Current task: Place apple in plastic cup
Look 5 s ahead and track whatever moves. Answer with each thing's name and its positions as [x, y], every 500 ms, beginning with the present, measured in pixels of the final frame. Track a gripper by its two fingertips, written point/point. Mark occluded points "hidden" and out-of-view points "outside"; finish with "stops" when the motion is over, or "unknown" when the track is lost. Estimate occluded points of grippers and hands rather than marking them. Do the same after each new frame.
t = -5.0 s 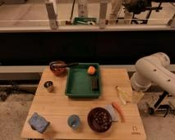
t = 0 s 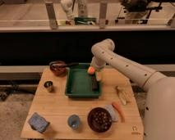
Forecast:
robot's right gripper: [98, 78]/[90, 64] [96, 77]/[89, 63] [96, 76]/[88, 62] [96, 76]/[88, 62] [95, 76]/[88, 63] [95, 76]/[88, 63] [95, 77]/[88, 65] [95, 76]/[88, 64] [95, 76]/[88, 64] stops

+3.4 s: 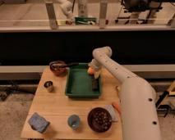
robot's right gripper: [95, 77]/[88, 64] [95, 76]/[88, 64] [95, 75]/[88, 63] [96, 75]/[88, 63] [96, 75]/[87, 63] [93, 73]/[88, 66] [90, 70]/[90, 70] [91, 71]/[89, 68] [94, 73]/[88, 66] [95, 74]/[88, 65] [97, 75]/[89, 65]

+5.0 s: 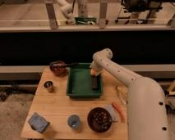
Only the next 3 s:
dark rectangular bar: [94, 82] [97, 84] [98, 84] [96, 80] [95, 82] [94, 83] [94, 84]
robot's right gripper: [97, 75]/[89, 65] [98, 76]/[89, 65] [97, 77]/[89, 66] [95, 73]/[92, 70] [93, 72]/[92, 71] [92, 72]/[91, 71] [91, 74]/[90, 73]

